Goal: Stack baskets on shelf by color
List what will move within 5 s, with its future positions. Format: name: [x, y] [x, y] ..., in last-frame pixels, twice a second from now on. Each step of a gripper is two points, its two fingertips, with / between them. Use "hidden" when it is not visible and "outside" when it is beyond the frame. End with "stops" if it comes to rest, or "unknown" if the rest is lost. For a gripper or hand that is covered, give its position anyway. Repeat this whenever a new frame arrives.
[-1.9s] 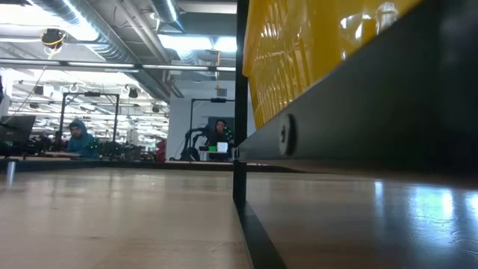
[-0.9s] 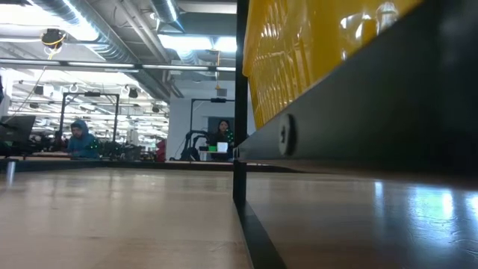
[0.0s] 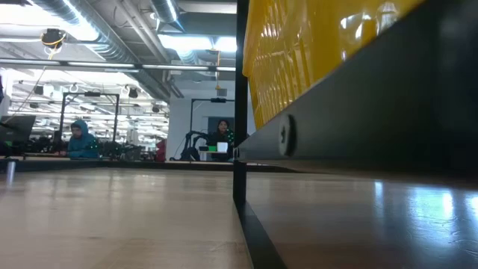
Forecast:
black robot gripper: outside outside outside outside outside outside outside [86, 10]/[81, 31] [92, 34]/[88, 56] [96, 58]/[91, 82] [96, 61]/[91, 85]

